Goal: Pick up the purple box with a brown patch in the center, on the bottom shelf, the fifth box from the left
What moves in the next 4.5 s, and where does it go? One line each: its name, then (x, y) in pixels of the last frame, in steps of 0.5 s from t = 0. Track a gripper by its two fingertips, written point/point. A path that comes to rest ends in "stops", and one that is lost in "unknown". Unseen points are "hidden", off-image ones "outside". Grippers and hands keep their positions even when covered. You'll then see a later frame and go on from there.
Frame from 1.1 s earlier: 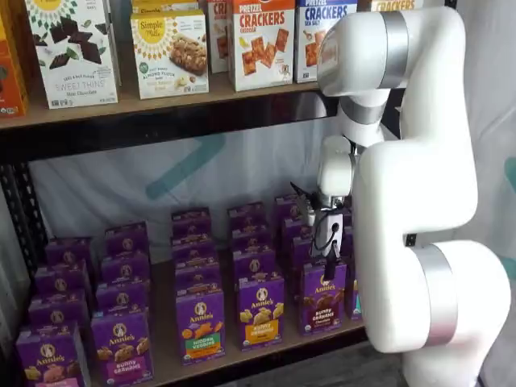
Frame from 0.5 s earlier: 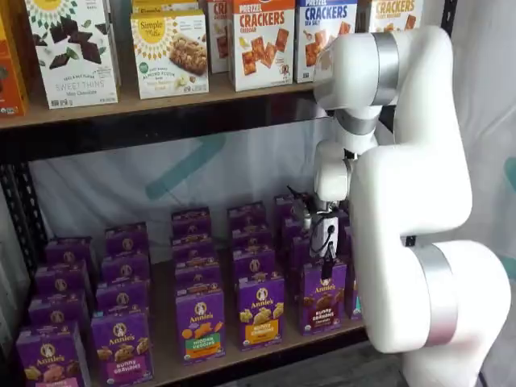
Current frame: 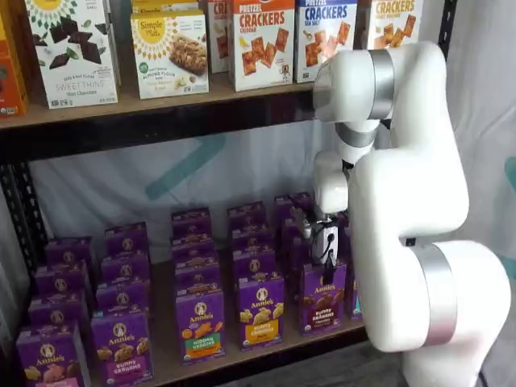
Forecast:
purple chocolate Bunny Grahams box: (322, 298) (322, 298) (322, 298) (322, 298) (323, 297) (323, 297) (324, 296) (327, 294) (330, 293) (333, 291)
robot gripper: (327, 284)/(319, 268) (327, 289)/(319, 274) (326, 291)/(318, 278) (323, 292)/(318, 280) (323, 291)/(319, 281) (323, 290)/(319, 280) (323, 289)/(319, 280) (327, 286)/(322, 277) (330, 284)/(325, 274) (334, 281)/(328, 271)

